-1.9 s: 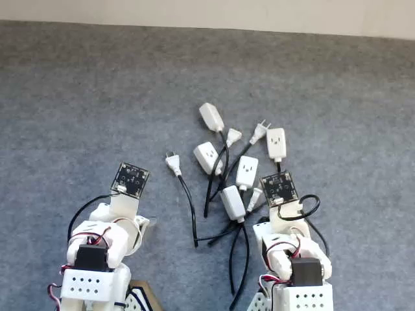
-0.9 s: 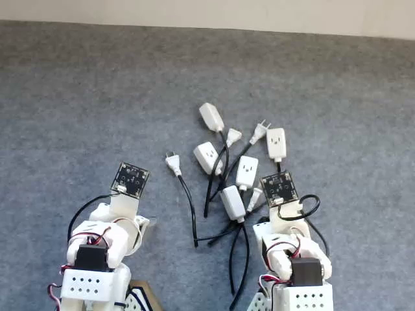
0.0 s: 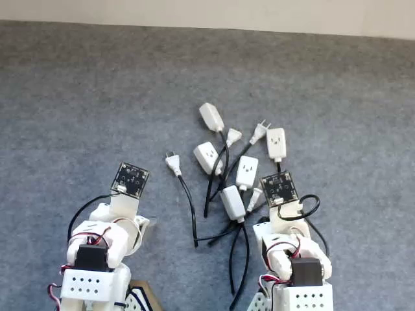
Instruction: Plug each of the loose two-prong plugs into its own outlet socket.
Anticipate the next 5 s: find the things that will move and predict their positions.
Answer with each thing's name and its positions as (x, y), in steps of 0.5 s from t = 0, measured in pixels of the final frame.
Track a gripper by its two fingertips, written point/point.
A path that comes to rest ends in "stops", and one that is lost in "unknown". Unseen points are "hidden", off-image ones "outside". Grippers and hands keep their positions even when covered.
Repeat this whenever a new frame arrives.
left gripper: (149, 219)/(155, 220) (149, 219)/(155, 220) (149, 219)/(155, 220) (149, 219)/(155, 220) (146, 213)/(152, 214) (128, 183)/(135, 184) (132, 165)/(138, 167) (167, 146)/(176, 150) (189, 144)/(205, 154) (192, 150)/(212, 158) (193, 155)/(216, 156)
right gripper: (267, 215)/(273, 214) (267, 215)/(273, 214) (267, 215)/(273, 214) (266, 215)/(272, 214) (265, 213)/(270, 212) (278, 203)/(284, 203) (290, 188)/(296, 188) (297, 197)/(303, 198) (301, 210)/(307, 212) stops

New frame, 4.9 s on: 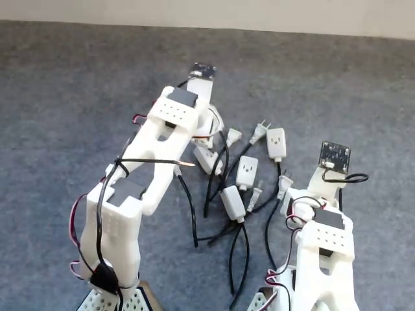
white multi-outlet socket with black cord: (208, 159) (211, 158) (158, 133) hidden hidden hidden hidden (102, 188) (113, 209) (121, 211) (124, 213)
white outlet socket with black cord: (212, 118) hidden (215, 117) (210, 116) (204, 115) stops
white two-prong plug with black cord: (233, 137) (237, 137) (224, 139) (219, 137) (213, 134) stops
white two-prong plug with black cord: (174, 164) (174, 164) (157, 168) (154, 169) stops
left gripper: (192, 153)/(215, 154) (202, 159)/(221, 157) (148, 132)/(167, 133) outside outside (16, 156)/(34, 148) (49, 173)/(68, 177) (92, 179)/(109, 190) (108, 199)/(122, 213) (104, 191)/(117, 201) (106, 199)/(119, 208)

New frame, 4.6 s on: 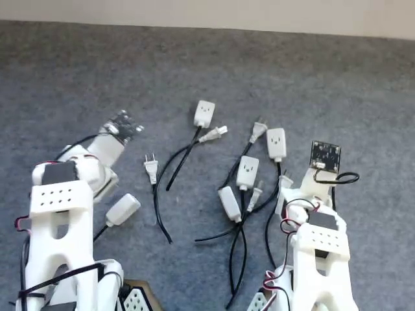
white multi-outlet socket with black cord: (122, 211) (124, 213) (139, 239) (138, 237) (138, 237) (144, 228) (163, 205) (141, 196) (141, 229) (153, 235) (148, 212)
white two-prong plug with black cord: (151, 170) (151, 170) (151, 170) (151, 170) (151, 170) (151, 170) (153, 163) (150, 160) stops
left gripper: (102, 188)/(115, 196) (106, 201)/(119, 211) (118, 217)/(129, 232) (115, 207)/(128, 221) (127, 220)/(138, 239) (139, 219)/(147, 239) (160, 195)/(166, 215) (137, 187)/(143, 207) (137, 220)/(141, 239) (148, 224)/(151, 245) (133, 196)/(140, 211)

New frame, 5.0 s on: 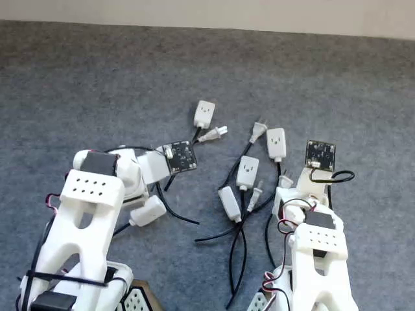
white multi-outlet socket with black cord: (148, 212) (149, 214) (155, 235) stops
white two-prong plug with black cord: (284, 185) (284, 185) (284, 185) (284, 185) (284, 185) (284, 185) (284, 185) (282, 182) (274, 164) (266, 146) (214, 169)
left gripper: (133, 196)/(140, 211) (130, 193)/(140, 205) (130, 203)/(139, 218) (119, 198)/(130, 208) (108, 193)/(121, 198) (97, 189)/(113, 189) (97, 189)/(113, 189) (97, 187)/(113, 187) (96, 178)/(111, 180) (95, 170)/(110, 173) (112, 172)/(131, 181)
right gripper: (290, 211)/(300, 212) (290, 211)/(300, 212) (290, 211)/(300, 212) (281, 202)/(296, 204) (271, 194)/(292, 196) (261, 186)/(289, 189) (270, 185)/(290, 188) (275, 181)/(289, 184) (268, 165)/(281, 165) (260, 149)/(273, 147) (211, 174)/(221, 165)

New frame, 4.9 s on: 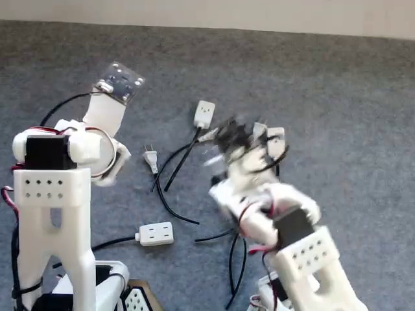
white two-prong plug with black cord: (222, 161) (185, 201) (185, 209) (188, 208) (188, 206) (187, 203) (187, 200) (188, 195) (191, 193) (188, 200) (182, 211)
left gripper: (102, 170)/(121, 178) (149, 183)/(171, 191) (157, 194)/(173, 200) (161, 195)/(179, 199) (161, 193)/(180, 196) (160, 190)/(179, 192) (160, 186)/(178, 189) (155, 183)/(173, 186) (160, 183)/(177, 186) (127, 182)/(149, 182) (65, 179)/(94, 172)
right gripper: (218, 166)/(228, 157) (182, 206)/(190, 197) (182, 214)/(189, 205) (185, 213)/(192, 204) (185, 211)/(193, 202) (185, 208)/(193, 199) (184, 204)/(192, 195) (186, 200)/(194, 191) (188, 198)/(196, 189) (186, 205)/(191, 195) (183, 217)/(182, 206)

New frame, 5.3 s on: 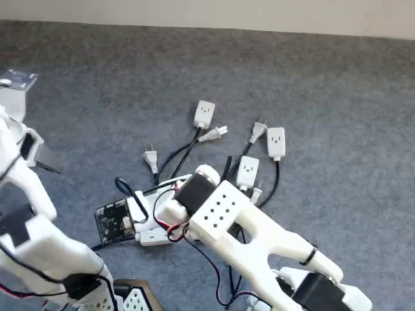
white two-prong plug with black cord: (178, 218) (171, 224) (169, 225) (167, 224) (167, 224) (163, 226) (159, 228) (156, 230) (157, 231) stops
right gripper: (180, 224)/(176, 213) (174, 230)/(168, 219) (172, 231)/(165, 220) (171, 229)/(163, 220) (171, 229)/(163, 220) (167, 230)/(159, 222) (164, 232)/(155, 224) (160, 234)/(151, 226) (161, 235)/(152, 227) stops

